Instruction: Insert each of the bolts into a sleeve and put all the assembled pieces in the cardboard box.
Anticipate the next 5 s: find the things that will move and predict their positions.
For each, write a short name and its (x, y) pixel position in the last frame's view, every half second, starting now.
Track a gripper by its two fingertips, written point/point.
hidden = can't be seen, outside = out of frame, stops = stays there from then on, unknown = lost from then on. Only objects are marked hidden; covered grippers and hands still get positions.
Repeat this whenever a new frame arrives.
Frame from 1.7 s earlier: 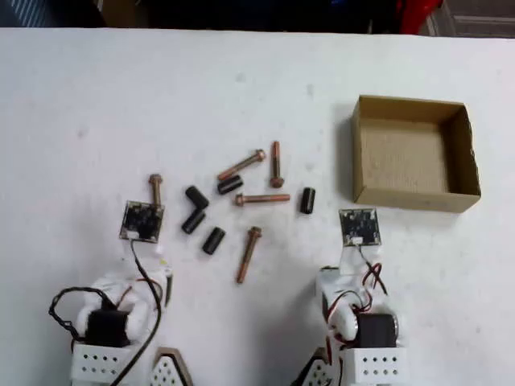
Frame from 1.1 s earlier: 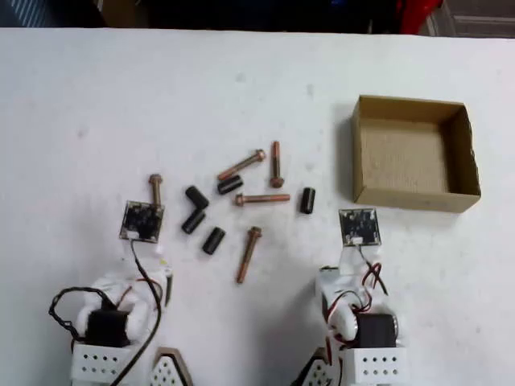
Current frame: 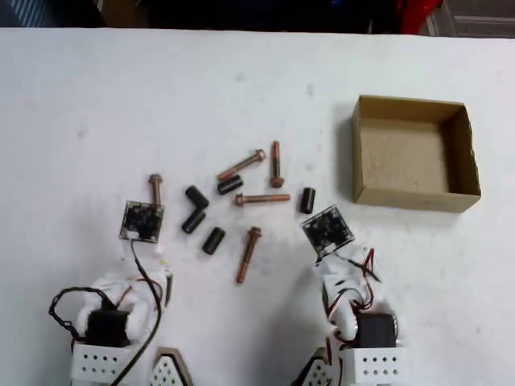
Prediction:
black sleeve: (307, 200) (307, 200) (307, 200) (307, 200) (307, 200) (306, 201) (303, 201) (313, 178) hidden hidden (336, 199)
right gripper: (323, 254)/(336, 249) (345, 235)/(374, 222) (342, 203)/(373, 193) (328, 183)/(356, 178) (309, 191)/(335, 188) (298, 199)/(319, 197) (296, 200)/(311, 199) (305, 177)/(321, 175) (321, 165)/(338, 163) (327, 180)/(345, 177) (326, 199)/(345, 195)

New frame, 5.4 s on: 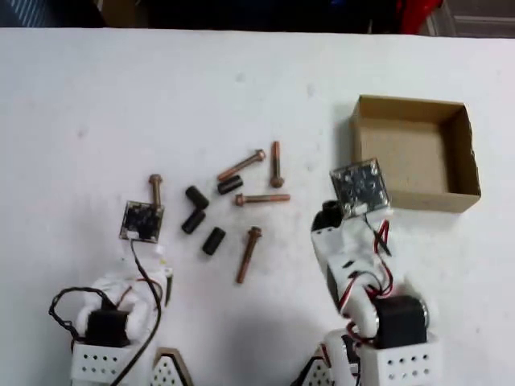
black sleeve: (332, 212) (330, 220) (327, 222) (325, 227) (324, 231) stops
right gripper: (323, 212)/(340, 208) (320, 219)/(337, 215) (318, 221)/(335, 217) (316, 226)/(333, 222) (315, 229)/(332, 225) stops

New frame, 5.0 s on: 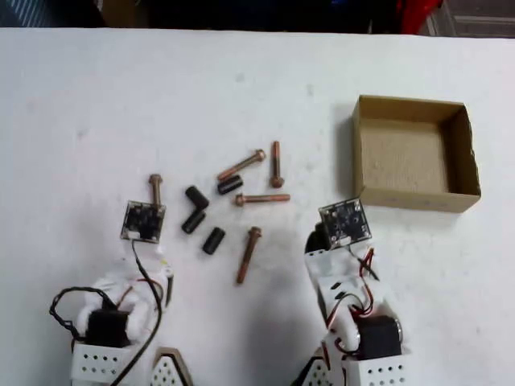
left gripper: (150, 261)/(158, 262) (150, 261)/(158, 262) (150, 261)/(158, 262) (150, 261)/(158, 262) (150, 261)/(158, 262) (150, 261)/(158, 262) (146, 251)/(153, 253) (134, 226)/(142, 228) (133, 211)/(147, 214) (135, 199)/(156, 201) (138, 191)/(160, 193)

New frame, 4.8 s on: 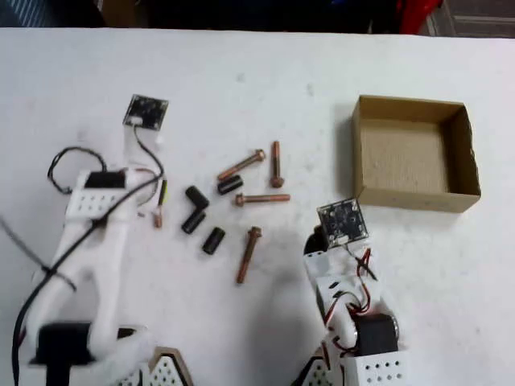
black sleeve: (322, 236) (322, 236) (322, 236) (322, 236) (320, 227) (272, 232) (264, 209) (256, 204) stops
copper-coloured bolt: (157, 200) (154, 201) (152, 201) (150, 202) (168, 201) (158, 221) (165, 200) (203, 158) (225, 142) (231, 150) (232, 153)
left gripper: (137, 191)/(161, 194) (140, 190)/(160, 192) (143, 188)/(158, 190) (146, 187)/(157, 188) (167, 184)/(179, 187) (158, 201)/(170, 203) (162, 179)/(176, 181) (199, 139)/(214, 142) (219, 129)/(235, 134) (223, 141)/(241, 146) (224, 144)/(242, 149)
right gripper: (313, 235)/(330, 231) (313, 235)/(330, 231) (313, 235)/(330, 231) (313, 235)/(330, 231) (311, 225)/(327, 221) (263, 233)/(278, 225) (254, 209)/(270, 200) (245, 203)/(263, 194) stops

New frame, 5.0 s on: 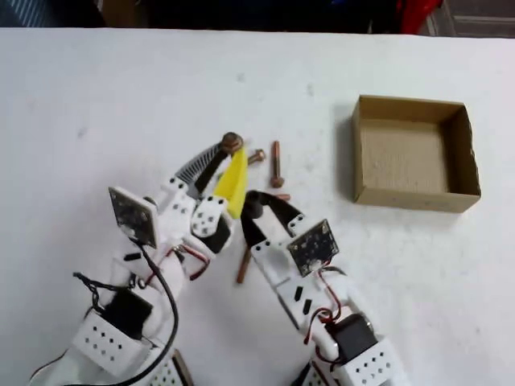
black sleeve: (254, 204) (254, 204) (254, 204) (253, 206) (254, 205) (256, 205) (258, 206) (260, 206) (260, 206) (270, 201) (292, 200)
copper-coloured bolt: (232, 153) (247, 164) (245, 167) (246, 176) (249, 189) (252, 194) (255, 199) (258, 203) (260, 205) (271, 201) (293, 202)
left gripper: (224, 144)/(242, 149) (240, 155)/(258, 161) (237, 158)/(256, 163) (238, 166)/(256, 171) (241, 179)/(259, 186) (241, 178)/(264, 187) (240, 177)/(268, 187) (239, 176)/(273, 188) (226, 161)/(259, 173) (169, 145)/(181, 147) (154, 183)/(160, 183)
right gripper: (244, 203)/(262, 195) (244, 203)/(262, 195) (244, 203)/(262, 195) (243, 205)/(261, 196) (244, 204)/(262, 195) (246, 204)/(264, 195) (248, 203)/(266, 194) (250, 203)/(268, 194) (250, 203)/(268, 194) (261, 197)/(279, 190) (282, 197)/(301, 191)

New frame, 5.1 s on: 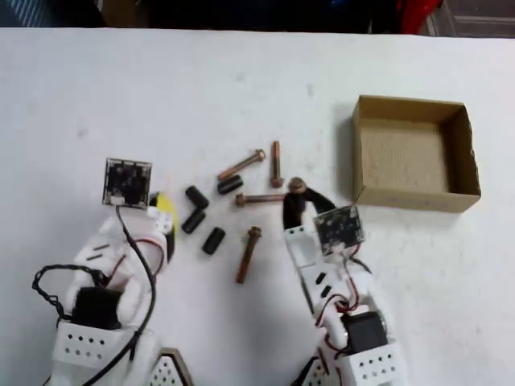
black sleeve: (297, 200) (344, 195) hidden hidden hidden hidden hidden (360, 150) stops
copper-coloured bolt: (298, 202) (344, 197) (360, 178) (377, 159) (384, 149) (372, 156) (366, 157) (362, 158) stops
left gripper: (154, 193)/(160, 194) (158, 216)/(165, 216) (152, 217)/(159, 218) (145, 219)/(153, 220) (142, 221)/(149, 222) (142, 223)/(149, 224) (142, 224)/(149, 224) (142, 222)/(149, 223) (139, 222)/(146, 223) (135, 223)/(142, 224) (133, 224)/(140, 225)
right gripper: (287, 197)/(306, 191) (334, 188)/(354, 186) (352, 169)/(370, 168) (369, 150)/(387, 151) (377, 141)/(393, 143) (365, 148)/(382, 148) (360, 150)/(381, 150) (367, 132)/(391, 133) (348, 136)/(372, 135) (311, 159)/(333, 153) (282, 187)/(303, 179)

